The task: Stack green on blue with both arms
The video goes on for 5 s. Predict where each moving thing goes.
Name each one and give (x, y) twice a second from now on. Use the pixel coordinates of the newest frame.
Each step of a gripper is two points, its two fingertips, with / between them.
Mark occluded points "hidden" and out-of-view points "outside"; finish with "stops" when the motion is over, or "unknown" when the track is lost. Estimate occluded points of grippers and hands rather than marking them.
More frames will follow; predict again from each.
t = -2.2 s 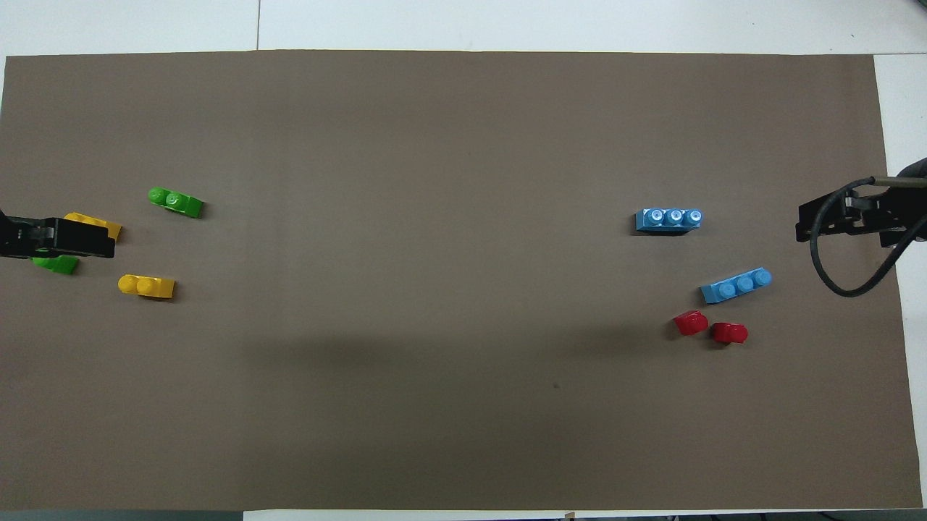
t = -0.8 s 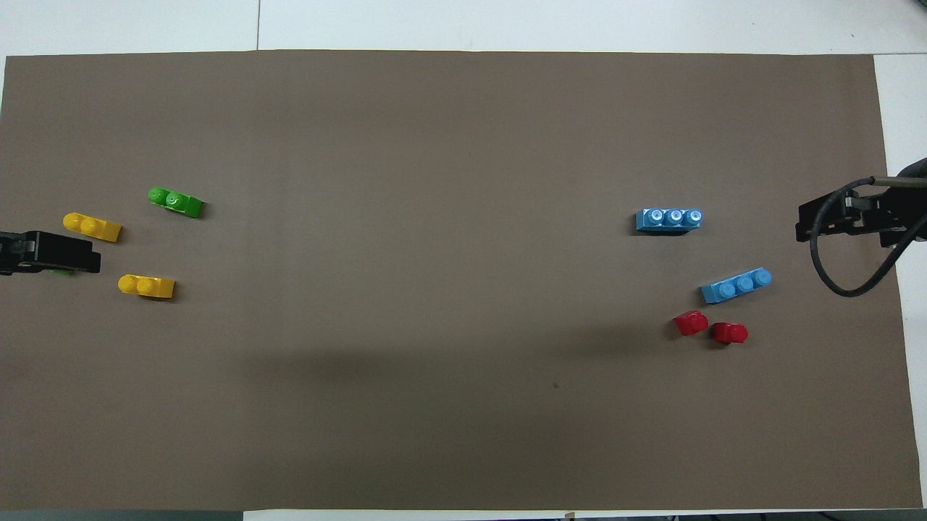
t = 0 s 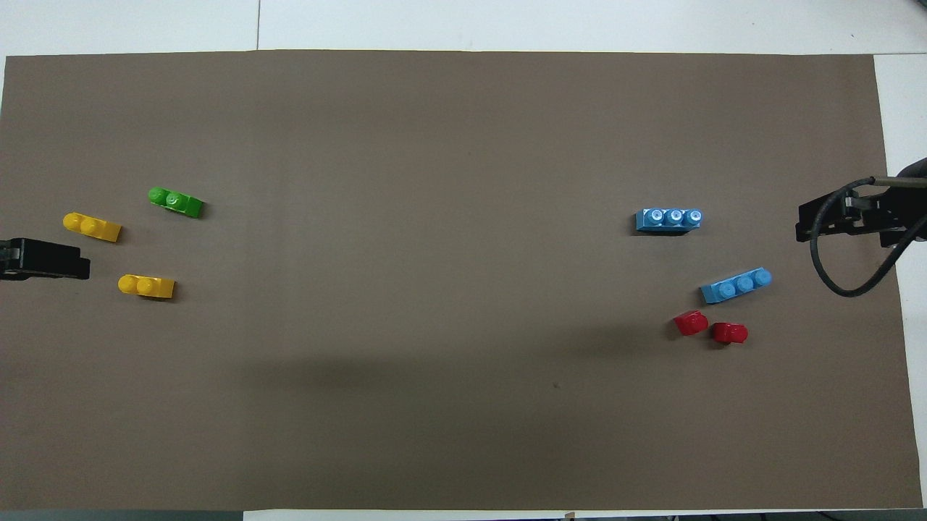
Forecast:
blue toy brick: (668, 220) (668, 220) (668, 220) (668, 220) (668, 220) (668, 220) (668, 220) (668, 220) (668, 220) (671, 214) (645, 176)
robot's left gripper: (78, 268)/outside (90, 231)/(16, 259) (111, 210)/(54, 254) (137, 192)/(103, 246) (147, 178)/(124, 231) (154, 155)/(133, 205) (157, 153)/(138, 201) (169, 169)/(151, 216) (171, 172)/(156, 219) (171, 172)/(156, 218) (169, 186)/(164, 203)
robot's right gripper: (881, 237)/(802, 232) (884, 237)/(804, 232) (910, 209)/(830, 197) (816, 206)/(780, 149) (751, 205)/(740, 148) (715, 213)/(707, 159) (694, 225)/(689, 175) (689, 230)/(688, 181) (683, 233)/(684, 188) (676, 226)/(676, 203) (684, 193)/(685, 174)

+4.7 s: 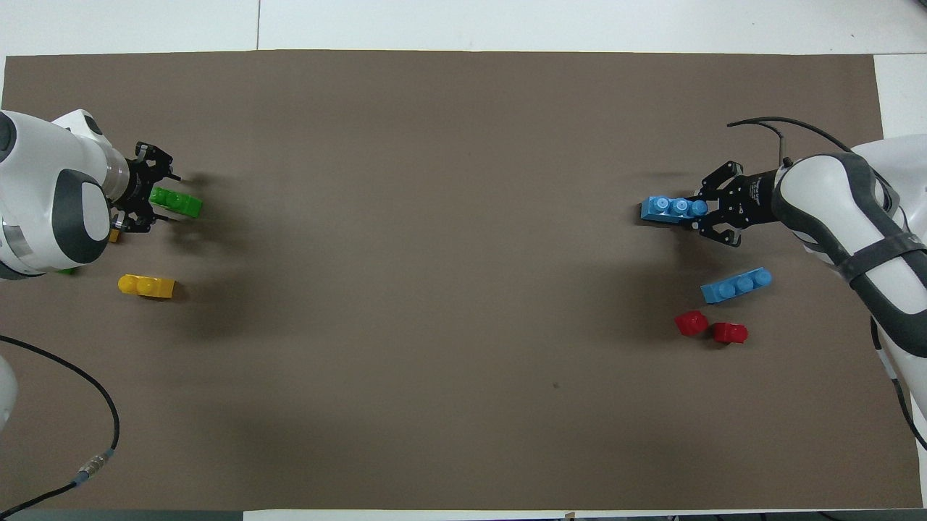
green toy brick: (175, 203) (175, 198) (167, 188) (203, 191) (290, 213) (361, 236) (384, 237) (404, 236) (416, 236) stops
blue toy brick: (674, 210) (624, 151) (462, 191) (436, 226) (430, 231) stops
robot's left gripper: (171, 176)/(159, 214) (169, 185)/(163, 202) (162, 175)/(155, 193) (199, 178)/(193, 200) (293, 198)/(290, 220) (347, 224)/(346, 245) (372, 227)/(372, 247) (395, 227)/(394, 246) (405, 227)/(405, 246) (403, 221)/(403, 240) (396, 206)/(396, 245)
robot's right gripper: (680, 221)/(681, 204) (637, 165)/(637, 145) (472, 206)/(472, 185) (450, 237)/(450, 218) (438, 241)/(439, 223) stops

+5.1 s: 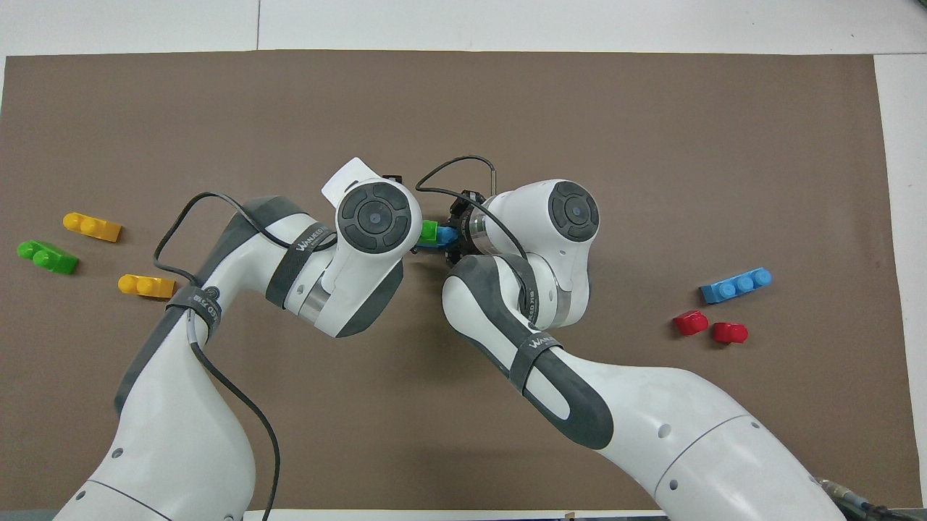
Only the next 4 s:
robot's left gripper: (394, 201)/(394, 247) (321, 158)/(318, 214) (243, 139)/(222, 193) (196, 132)/(150, 173) (174, 149)/(107, 161) (156, 178)/(84, 186) (146, 185)/(71, 187) (138, 181)/(61, 183) (135, 179)/(58, 182)
robot's right gripper: (443, 247)/(444, 227) (474, 250)/(478, 203) (595, 221)/(579, 170) (728, 215)/(679, 176) (829, 233)/(754, 222) (882, 231)/(805, 229) stops

